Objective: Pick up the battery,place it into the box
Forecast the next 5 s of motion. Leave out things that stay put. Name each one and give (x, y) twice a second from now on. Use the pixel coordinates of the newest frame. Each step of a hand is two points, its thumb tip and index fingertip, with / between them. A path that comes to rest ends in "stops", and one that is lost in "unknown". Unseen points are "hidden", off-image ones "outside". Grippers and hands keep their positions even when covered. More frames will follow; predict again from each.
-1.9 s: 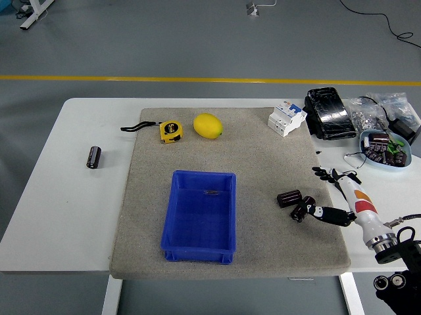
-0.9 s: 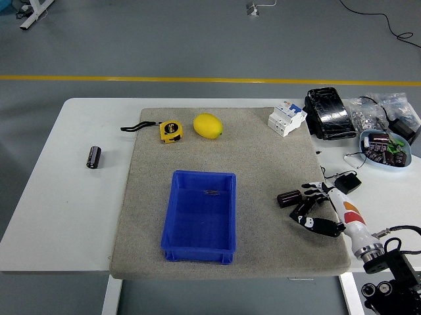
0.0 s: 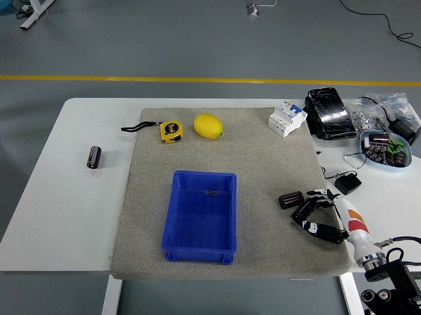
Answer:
black cylindrical battery: (304, 210) (305, 211) (304, 211) (300, 201) (274, 184) (203, 210) (201, 230) (204, 236) stops
white and black robot hand: (295, 220)/(307, 193) (296, 221)/(308, 198) (295, 220)/(306, 199) (291, 211)/(303, 190) (266, 196)/(276, 171) (198, 228)/(203, 194) (202, 232)/(194, 178) (218, 215)/(213, 164) (261, 196)/(260, 156) (280, 204)/(275, 179) (287, 206)/(282, 187)

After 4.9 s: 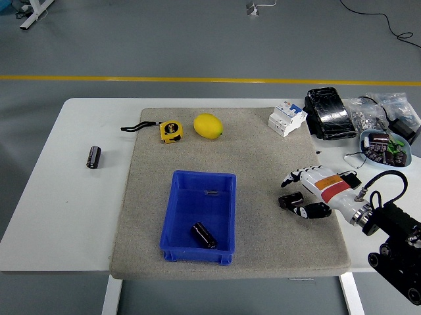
white and black robot hand: (287, 205)/(282, 186) (289, 209)/(282, 190) (288, 209)/(282, 198) (286, 209)/(278, 198) (295, 211)/(285, 199) (293, 210)/(281, 194) (289, 209)/(277, 190) (285, 213)/(273, 186) (281, 214)/(272, 187) (283, 209)/(275, 192) (286, 207)/(279, 192)

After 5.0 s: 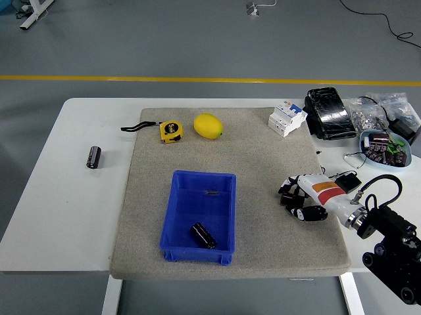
black cylindrical battery: (292, 199) (293, 196) (272, 175) (230, 195) (194, 215) (178, 230) stops
white and black robot hand: (286, 207)/(279, 192) (286, 203)/(279, 188) (265, 184)/(257, 169) (229, 203)/(217, 188) (202, 219)/(185, 198) (218, 214)/(194, 168) (265, 166)/(266, 116) (302, 145)/(320, 107) (310, 152)/(331, 120) (314, 161)/(335, 131) (321, 166)/(342, 137)

